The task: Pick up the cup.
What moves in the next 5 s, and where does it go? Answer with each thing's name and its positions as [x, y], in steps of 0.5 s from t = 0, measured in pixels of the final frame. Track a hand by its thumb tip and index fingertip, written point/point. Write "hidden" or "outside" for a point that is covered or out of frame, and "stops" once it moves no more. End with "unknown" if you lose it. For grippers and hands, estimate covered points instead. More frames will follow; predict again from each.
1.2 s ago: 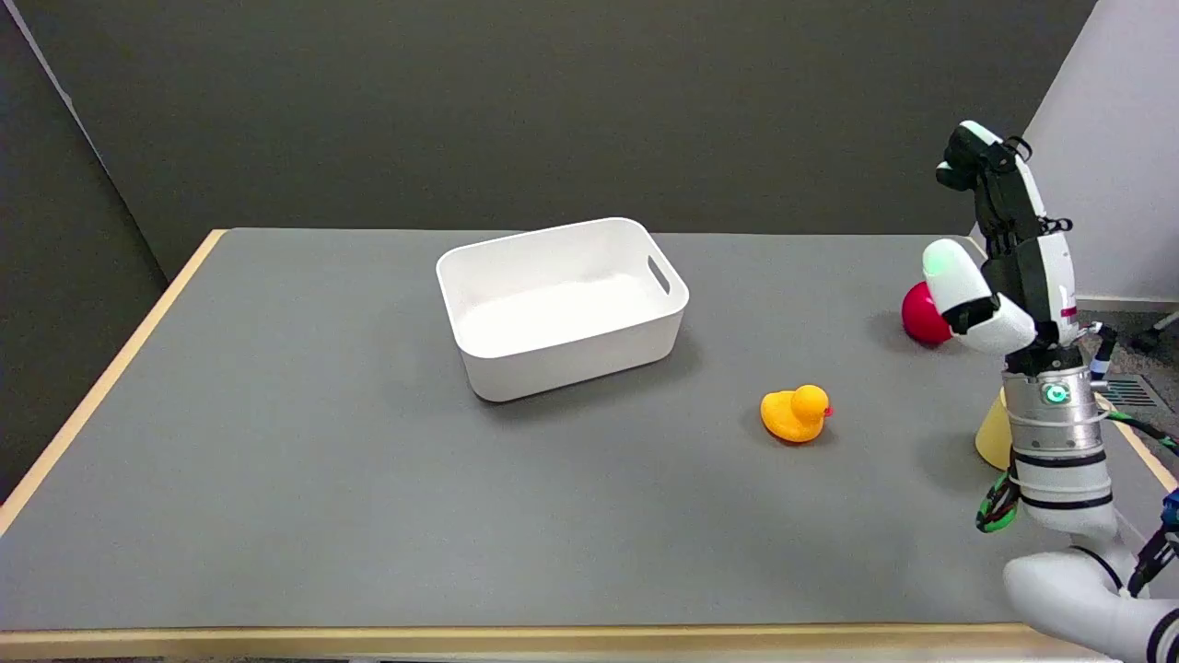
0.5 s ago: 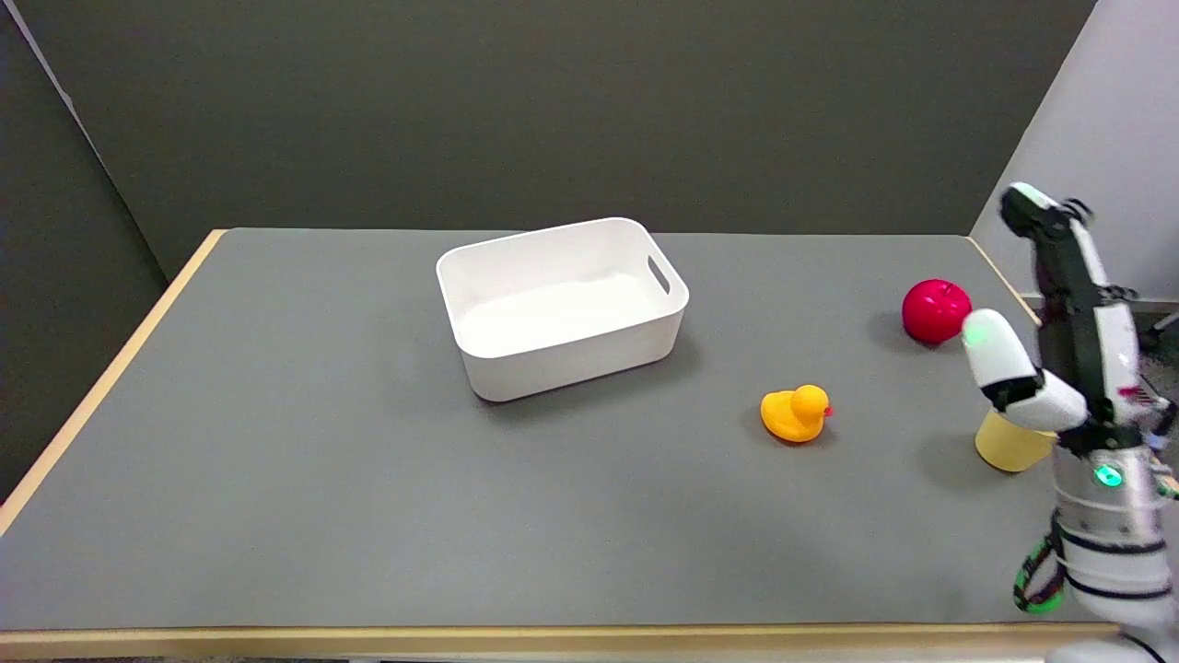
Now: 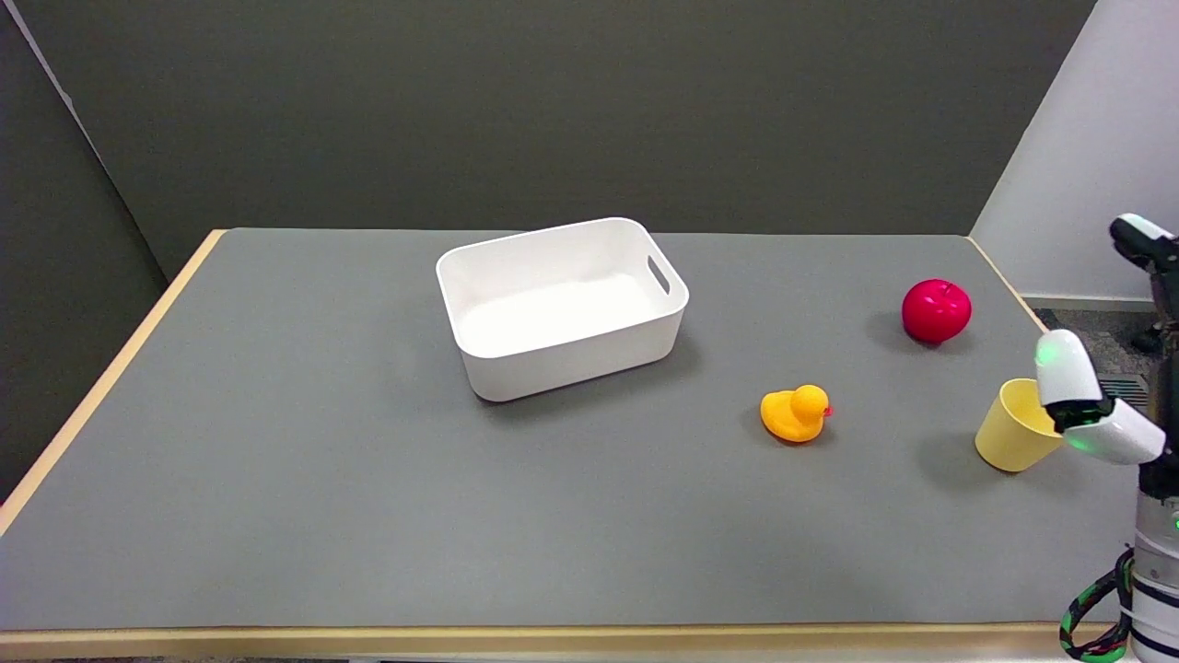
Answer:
robot hand: [1056, 341]/[1118, 228] [1090, 332]/[1168, 223] [1047, 352]/[1117, 245] [985, 379]/[1042, 283] [968, 398]/[1021, 318] [978, 408]/[1024, 349] [989, 414]/[1021, 373] [1007, 409]/[1045, 369] [1022, 415]/[1068, 367] [1008, 422]/[1051, 372] [1000, 416]/[1039, 366]

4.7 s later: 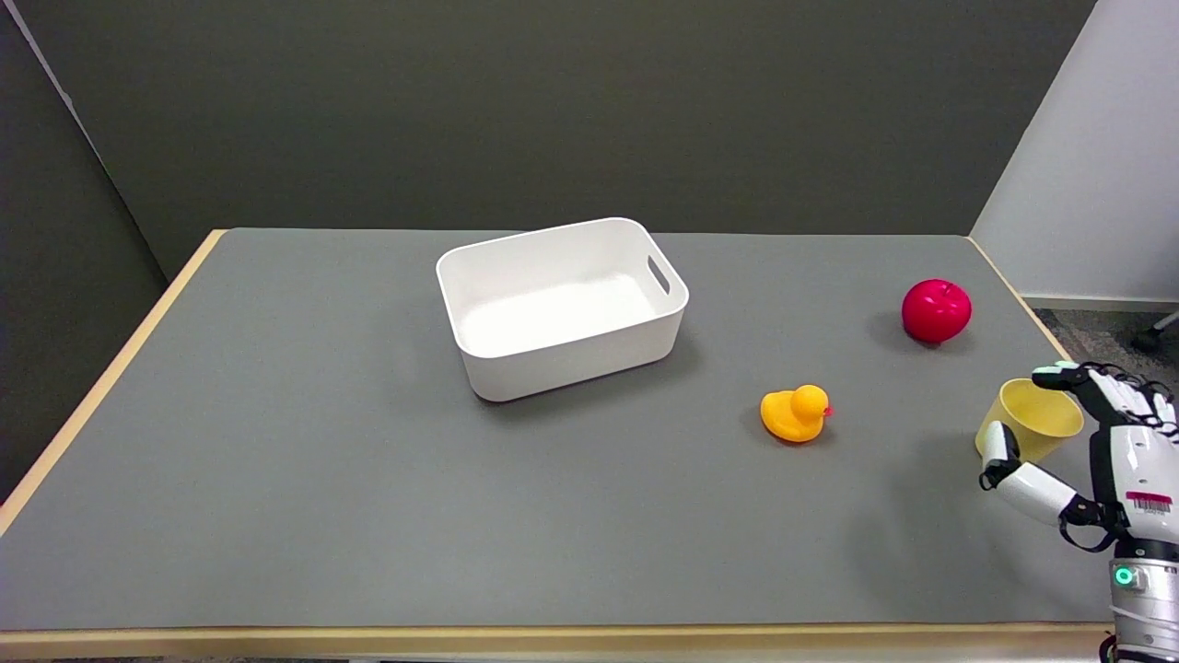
yellow cup: [1026, 425] [1026, 425] [1026, 425] [1026, 425] [1026, 425] [1033, 452] [1041, 473] [1031, 465] [1021, 455] stops
robot hand: [997, 425]/[1035, 376] [1004, 407]/[1042, 357] [1011, 389]/[1048, 339] [1010, 377]/[1047, 327] [978, 391]/[1012, 340] [975, 409]/[1008, 358] [974, 421]/[1006, 369] [969, 422]/[1001, 371] [963, 416]/[993, 366] [958, 417]/[988, 368] [959, 428]/[990, 379]

